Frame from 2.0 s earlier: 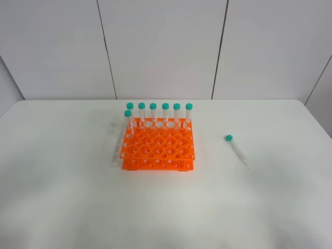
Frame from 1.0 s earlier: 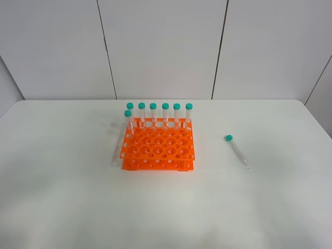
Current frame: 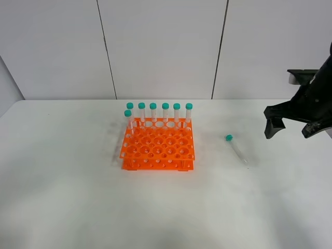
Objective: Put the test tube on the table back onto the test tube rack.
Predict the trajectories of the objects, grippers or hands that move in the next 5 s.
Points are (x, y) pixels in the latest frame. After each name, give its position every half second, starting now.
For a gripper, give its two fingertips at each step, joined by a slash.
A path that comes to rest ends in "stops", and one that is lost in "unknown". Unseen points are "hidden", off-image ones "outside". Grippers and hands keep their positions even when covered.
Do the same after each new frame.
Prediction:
clear test tube with teal cap: (238, 150) (238, 150) (238, 150) (238, 150) (238, 150) (237, 149) (232, 122) (227, 94) (204, 107) (192, 115) (191, 112)
right gripper: (268, 138)/(305, 137) (248, 141)/(281, 138) (236, 147)/(266, 143) (231, 149)/(258, 149) (229, 148)/(250, 154) (227, 145)/(242, 157) (224, 122)/(236, 131) (221, 99)/(231, 106) (206, 118)/(220, 131) (198, 128)/(214, 144) (196, 125)/(211, 142)

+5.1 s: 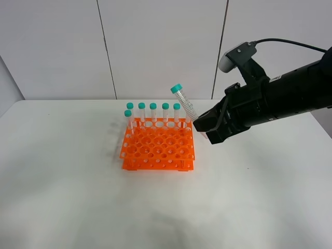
left gripper: outside outside outside (73, 89)/(39, 99) (110, 76)/(91, 98) (156, 89)/(136, 111) (169, 82)/(148, 104) (181, 74)/(158, 96) (190, 75)/(166, 96) (195, 73)/(174, 94) (194, 73)/(177, 93)

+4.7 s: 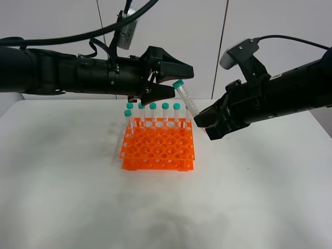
left gripper: (193, 72)/(175, 92) (195, 74)/(178, 93) (195, 75)/(180, 93) (191, 78)/(180, 91) (188, 81)/(181, 89) stops
right gripper: (196, 120)/(210, 137) (196, 120)/(210, 137) (196, 120)/(210, 137) (196, 120)/(210, 137) (197, 118)/(212, 132) (203, 107)/(223, 116) (208, 95)/(234, 99) (231, 94)/(266, 92) (257, 116)/(300, 114) (282, 156)/(323, 155) (313, 190)/(331, 194)

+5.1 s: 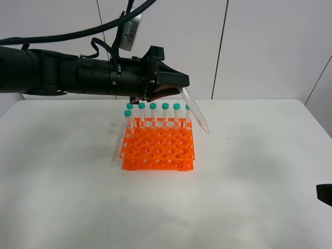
clear test tube with teal cap: (193, 108) (194, 108) (195, 108) (190, 103) (175, 88) (157, 92) (145, 101) (143, 103) (145, 109) (146, 113) (145, 115)
left gripper: (189, 81)/(181, 89) (190, 81)/(182, 90) (190, 81)/(182, 90) (186, 76)/(178, 85) (172, 61)/(164, 69) (160, 66)/(152, 73) (153, 86)/(146, 81) (153, 105)/(147, 84) (156, 113)/(150, 92) (158, 116)/(152, 98) (158, 116)/(151, 100)

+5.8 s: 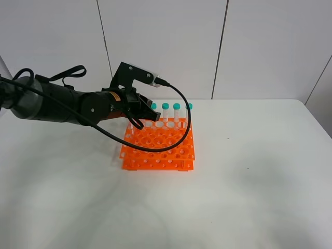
clear test tube with teal cap: (145, 117) (144, 118) (143, 119) (143, 121) (143, 124) (143, 127) stops
left gripper: (157, 117)/(150, 103) (156, 116)/(149, 104) (156, 116)/(147, 104) (155, 117)/(147, 106) (155, 121)/(147, 110) (155, 124)/(147, 113) stops

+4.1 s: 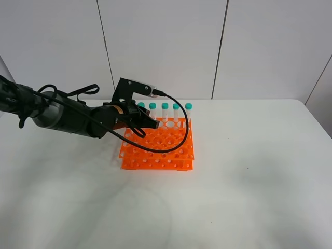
left gripper: (157, 125)/(148, 113) (156, 124)/(147, 113) (156, 124)/(147, 113) (155, 118)/(146, 107) (153, 108)/(145, 96) (149, 98)/(142, 86) (117, 99)/(101, 93) (81, 115)/(52, 116) (57, 140)/(32, 140) (32, 165)/(13, 165) (16, 183)/(0, 182)

